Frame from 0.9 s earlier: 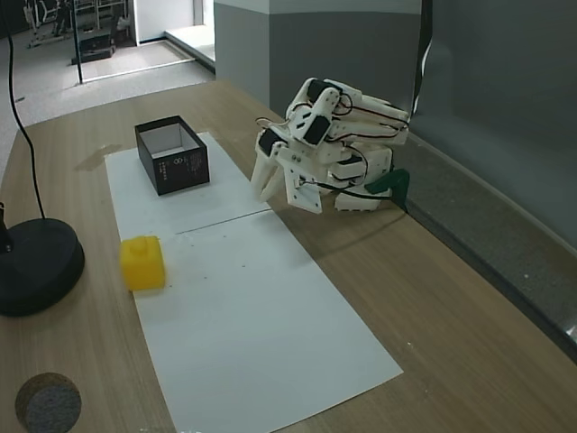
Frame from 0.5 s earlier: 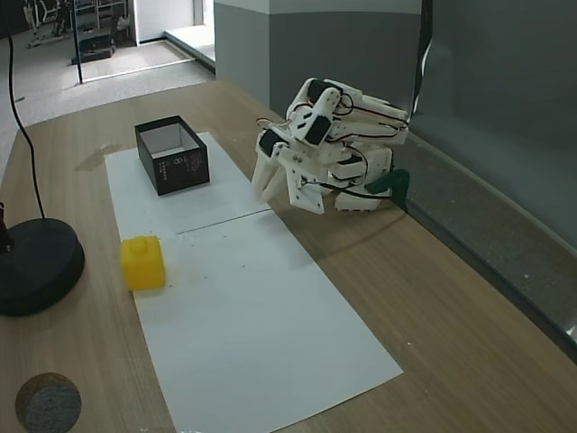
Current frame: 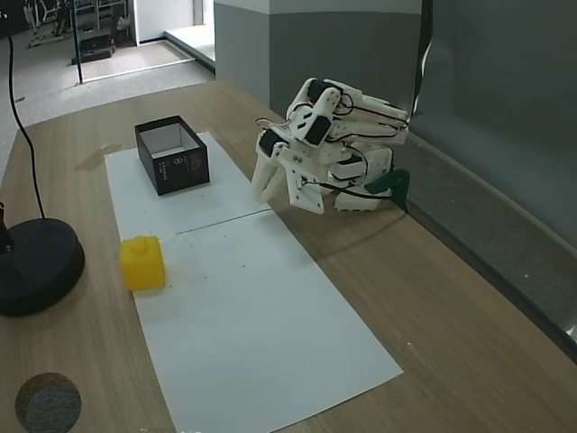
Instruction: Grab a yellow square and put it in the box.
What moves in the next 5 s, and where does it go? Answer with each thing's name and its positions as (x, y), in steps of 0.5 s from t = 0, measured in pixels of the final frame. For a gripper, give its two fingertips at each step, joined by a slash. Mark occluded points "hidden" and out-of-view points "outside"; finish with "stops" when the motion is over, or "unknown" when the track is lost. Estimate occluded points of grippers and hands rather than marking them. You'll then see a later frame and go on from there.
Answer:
yellow block: (142, 262) (142, 262) (142, 262) (142, 262) (142, 262) (142, 262) (142, 262) (142, 262) (145, 261) (127, 222) (138, 153)
gripper: (259, 203)/(259, 203) (259, 203)/(259, 203) (259, 203)/(259, 203) (225, 149)/(210, 126) (211, 158)/(165, 150) (169, 192)/(118, 199) (168, 232)/(118, 246) (158, 237)/(109, 249) (166, 254)/(120, 269) (150, 240)/(128, 244) (131, 94)/(118, 85)

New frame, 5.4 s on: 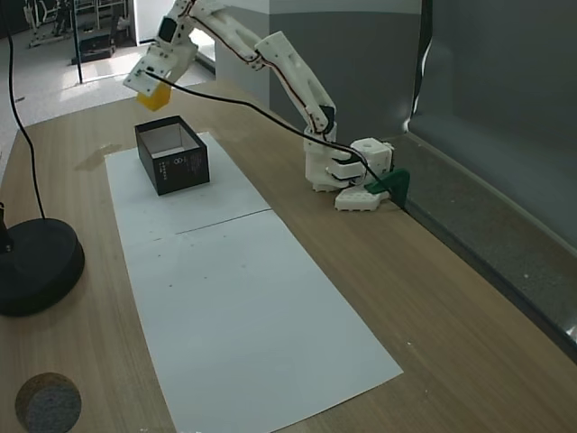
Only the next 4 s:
yellow block: (154, 94) (158, 114) (160, 132) (161, 147) stops
gripper: (160, 95)/(148, 87) (173, 118)/(159, 113) (169, 120)/(146, 112) (127, 136)/(127, 136) (213, 41)/(213, 41) (232, 107)/(232, 107) (214, 132)/(214, 132) (220, 183)/(220, 183) (251, 201)/(251, 201)

